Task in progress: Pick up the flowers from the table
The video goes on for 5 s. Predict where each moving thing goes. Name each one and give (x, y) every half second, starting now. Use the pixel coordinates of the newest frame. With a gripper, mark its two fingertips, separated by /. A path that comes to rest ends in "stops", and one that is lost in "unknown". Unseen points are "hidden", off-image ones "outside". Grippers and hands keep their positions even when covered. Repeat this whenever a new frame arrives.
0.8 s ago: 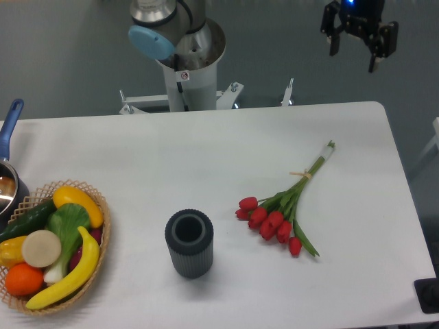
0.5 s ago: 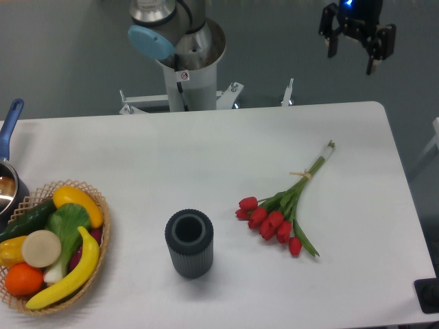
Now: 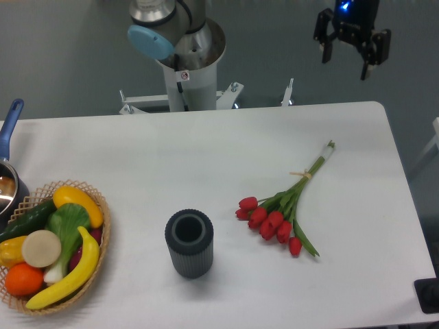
gripper: (363, 78)/(327, 63) (349, 96)/(309, 87) (320, 139)/(283, 124) (320, 170)/(286, 154) (317, 190)/(284, 173) (317, 201)/(285, 183) (305, 206)/(275, 187) (305, 206)/(275, 187) (304, 207)/(274, 189) (300, 209)/(276, 195) (297, 208)/(280, 197)

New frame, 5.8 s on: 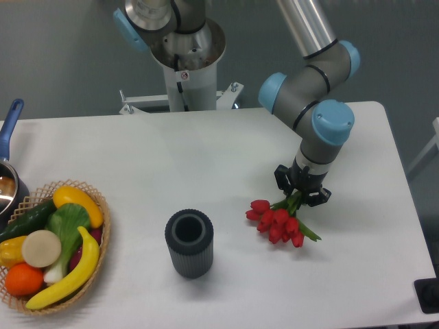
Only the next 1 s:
bunch of red tulips: (292, 202) (297, 193) (300, 165)
gripper: (300, 206)/(288, 199) (306, 197)/(292, 190) (303, 175)/(286, 170)

